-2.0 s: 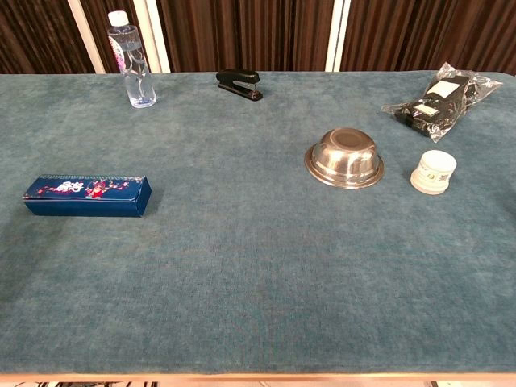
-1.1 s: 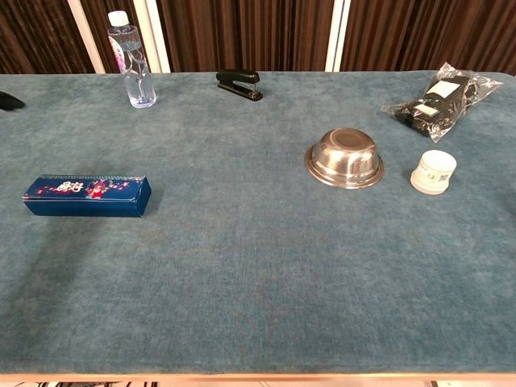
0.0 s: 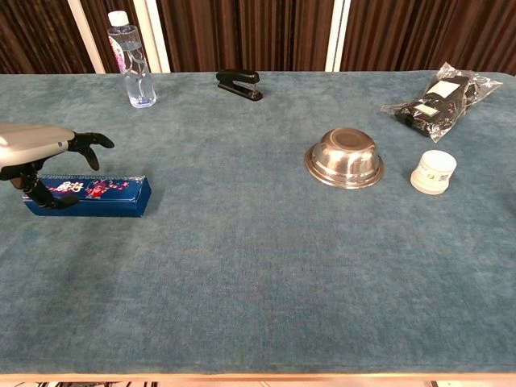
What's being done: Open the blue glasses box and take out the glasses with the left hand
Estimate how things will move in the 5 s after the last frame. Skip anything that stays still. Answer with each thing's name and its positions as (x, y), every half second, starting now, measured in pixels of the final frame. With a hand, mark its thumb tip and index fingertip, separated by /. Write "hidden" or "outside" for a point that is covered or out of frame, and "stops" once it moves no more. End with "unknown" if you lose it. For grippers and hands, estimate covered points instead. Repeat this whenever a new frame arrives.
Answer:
blue glasses box: (88, 196) (88, 196) (88, 196) (88, 196) (89, 195) (89, 194) (91, 192) (92, 190) (94, 188) (97, 184) (99, 184)
left robot hand: (78, 200)/(114, 146) (71, 198)/(105, 145) (66, 200)/(102, 149) (58, 200)/(93, 148) (61, 198)/(96, 150) (62, 196)/(97, 149) (67, 191)/(101, 147) (73, 182)/(103, 140) (77, 170)/(104, 125) (72, 174)/(99, 109) (45, 183)/(81, 107)

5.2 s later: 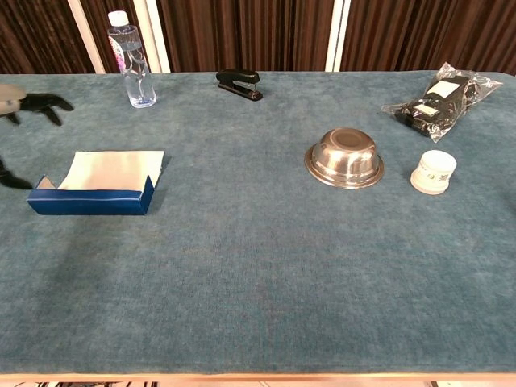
blue glasses box: (99, 184) (99, 184) (99, 185) (86, 198) (74, 217) (78, 229) (88, 236) (100, 242) (113, 245) (126, 241) (137, 236)
wire-frame glasses: hidden hidden hidden hidden (100, 217) (109, 218) (121, 219) (130, 217) (139, 214) (145, 209) (148, 205)
left robot hand: (32, 187)/(73, 109) (11, 212)/(61, 143) (5, 242)/(60, 186) (1, 266)/(52, 210) (11, 288)/(70, 232) (37, 301)/(102, 249) (63, 307)/(125, 254) (85, 299)/(141, 249) (114, 283)/(155, 244) (131, 265)/(162, 233) (141, 251)/(168, 219)

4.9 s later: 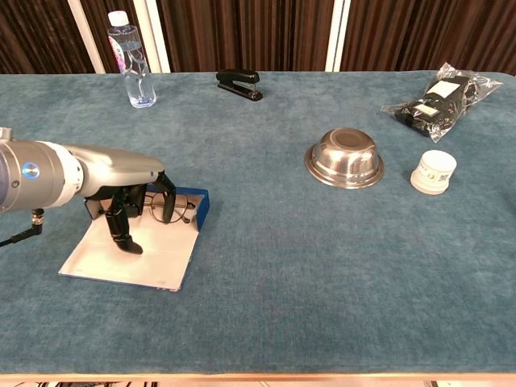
blue glasses box: (136, 237) (138, 233) (139, 232) (139, 232) (139, 232) (139, 232) (139, 231) (139, 231) (138, 229) (133, 215) (128, 200)
wire-frame glasses: (148, 206) (148, 205) (148, 205) (148, 205) (148, 205) (148, 204) (148, 203) (148, 203) (147, 201) (144, 187) (137, 173)
left robot hand: (142, 252)/(167, 223) (136, 247)/(172, 204) (124, 203)/(154, 164) (144, 194)/(159, 170) (150, 190)/(159, 175) (155, 191)/(162, 180) (156, 192)/(161, 182) (156, 191)/(160, 183) (155, 189)/(159, 181) (149, 175)/(154, 167) (142, 160)/(147, 151)

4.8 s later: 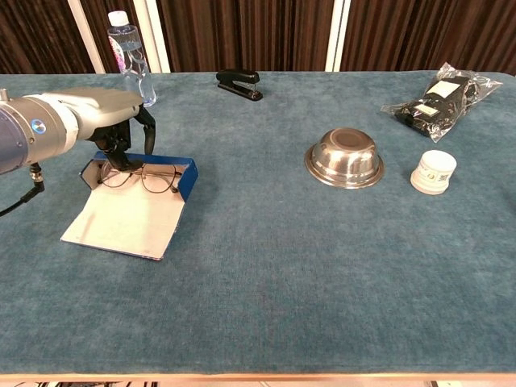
blue glasses box: (130, 205) (125, 193) (126, 184) (121, 184) (113, 185) (102, 186) stops
wire-frame glasses: (139, 177) (134, 168) (124, 175) (106, 208) (95, 222) (90, 221) stops
left robot hand: (143, 164)/(148, 156) (139, 154)/(144, 145) (137, 145)/(144, 135) (132, 146)/(138, 136) (119, 149)/(132, 119) (91, 156)/(111, 106) (96, 167)/(114, 125) (67, 203)/(73, 187) (80, 210)/(85, 198) (89, 214)/(92, 206) (92, 215)/(94, 208)

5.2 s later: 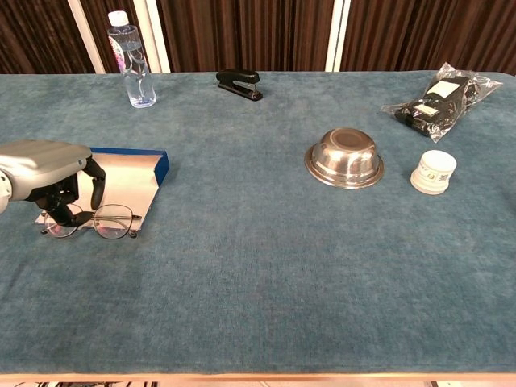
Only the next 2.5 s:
wire-frame glasses: (90, 221) (91, 222) (94, 220) (113, 206) (166, 202) (203, 215)
left robot hand: (93, 215)/(94, 209) (93, 216)/(94, 211) (95, 214)/(95, 211) (109, 199)/(110, 197) (163, 194)/(164, 192) (202, 204)/(206, 195)

